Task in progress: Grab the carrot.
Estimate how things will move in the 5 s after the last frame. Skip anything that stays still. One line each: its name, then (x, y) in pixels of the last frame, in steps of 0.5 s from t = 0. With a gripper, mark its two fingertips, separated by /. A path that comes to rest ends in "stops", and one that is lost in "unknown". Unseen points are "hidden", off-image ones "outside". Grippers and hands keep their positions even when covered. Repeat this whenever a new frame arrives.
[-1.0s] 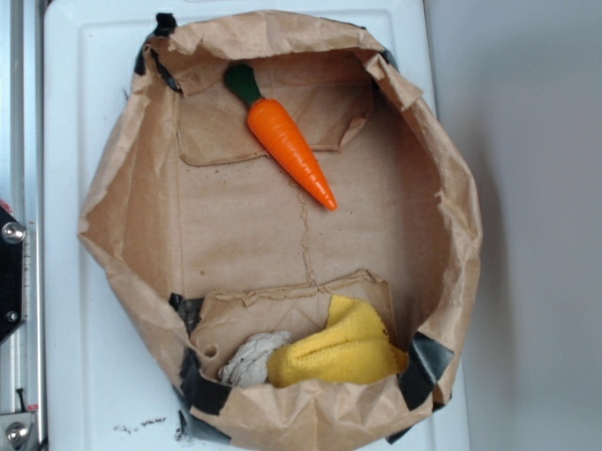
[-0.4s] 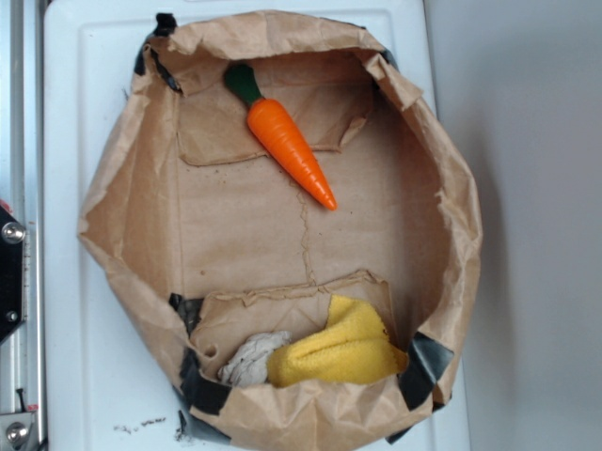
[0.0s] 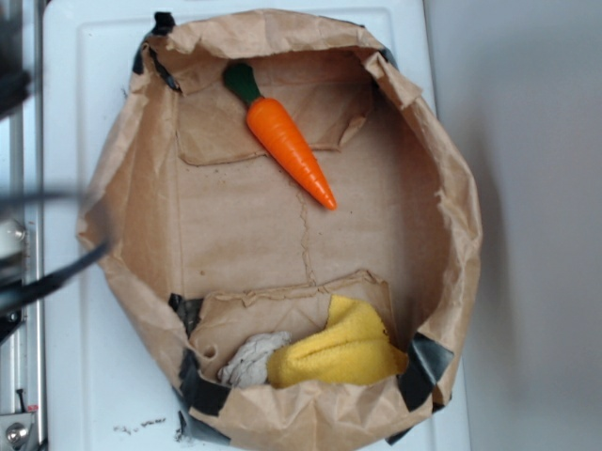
black robot gripper: outside (308, 161)/(323, 67) (441, 163)/(447, 70) (423, 159)/(446, 78) (357, 139)/(429, 114) (322, 109)/(397, 129) (339, 104)/(412, 143) (359, 103)/(431, 157) (346, 92)/(423, 169) (286, 114)/(364, 163) (254, 133)/(329, 153)

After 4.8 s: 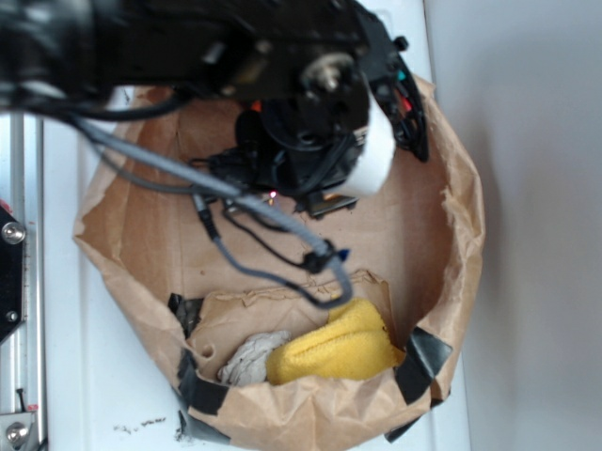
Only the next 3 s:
orange toy carrot with green top: (280, 137) (280, 137) (280, 137) (278, 137) (277, 137) (266, 139) (266, 145)
black robot gripper: (250, 127)/(329, 160) (260, 143)/(328, 142) (265, 152)/(323, 131) (262, 151)/(311, 130) (259, 150)/(299, 130) (244, 151)/(291, 131) (245, 159)/(293, 134)

